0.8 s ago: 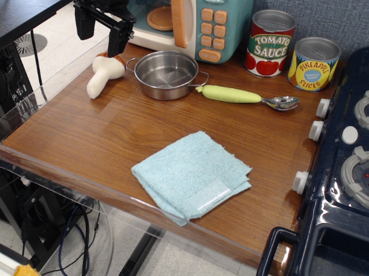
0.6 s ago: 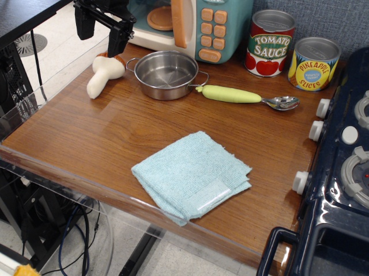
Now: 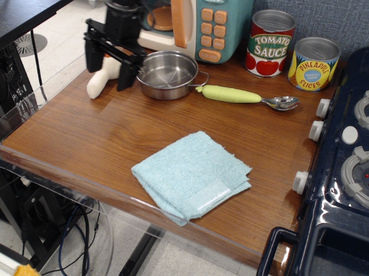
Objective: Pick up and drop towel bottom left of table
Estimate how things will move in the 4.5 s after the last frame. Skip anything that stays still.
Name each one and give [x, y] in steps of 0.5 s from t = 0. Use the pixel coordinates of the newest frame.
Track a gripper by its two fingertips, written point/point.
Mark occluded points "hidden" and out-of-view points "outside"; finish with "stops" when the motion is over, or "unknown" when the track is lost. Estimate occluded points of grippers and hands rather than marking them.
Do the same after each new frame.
light blue folded towel: [192, 176] [192, 176] [192, 176] [190, 173] [178, 158] [162, 140] [123, 118] [87, 112] [80, 115] [75, 115]
plush toy mushroom: [105, 74] [105, 74] [105, 74] [105, 74] [105, 74] [105, 74] [105, 74] [98, 70] stops
black robot gripper: [94, 71]/[123, 90] [113, 94]/[141, 118] [159, 139]/[182, 170] [172, 155]/[194, 188] [163, 144]/[185, 172] [148, 129]/[170, 152] [109, 112]/[132, 132] [73, 105]/[97, 121] [64, 106]/[89, 122] [51, 87]/[79, 102]

